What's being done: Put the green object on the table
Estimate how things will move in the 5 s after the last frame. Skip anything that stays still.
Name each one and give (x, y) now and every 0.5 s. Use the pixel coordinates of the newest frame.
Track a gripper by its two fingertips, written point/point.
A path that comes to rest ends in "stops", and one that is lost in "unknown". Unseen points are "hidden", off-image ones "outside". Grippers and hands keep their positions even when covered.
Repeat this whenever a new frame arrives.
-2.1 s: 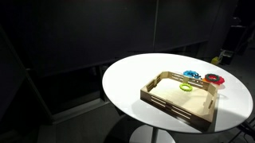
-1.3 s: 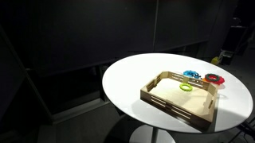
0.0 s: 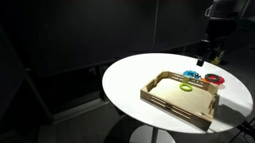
gripper: (212, 61)/(200, 66) (205, 65)/(195, 70) (204, 68)/(194, 73) (197, 77)/(187, 81) (192, 82)/(182, 87) (190, 84)/(180, 88) (189, 87)/(180, 91) (187, 88)/(179, 92) (185, 89)/(179, 92) (183, 89)/(180, 91) (182, 89)/(180, 90)

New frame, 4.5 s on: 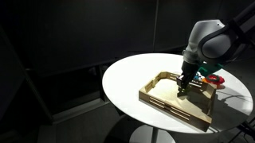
lime green ring: (184, 89) (183, 88) (183, 80) (187, 72) (197, 70) (202, 72) (200, 74) (198, 76) stops
gripper: (183, 89)/(180, 91) (182, 89)/(180, 90) (180, 82)/(178, 83) (184, 73)/(182, 73) (195, 70)/(193, 71) (201, 71)/(197, 71) (206, 70)/(195, 72) (209, 70)/(199, 71) (222, 63)/(212, 66) (236, 48)/(224, 52) (247, 37)/(234, 41)

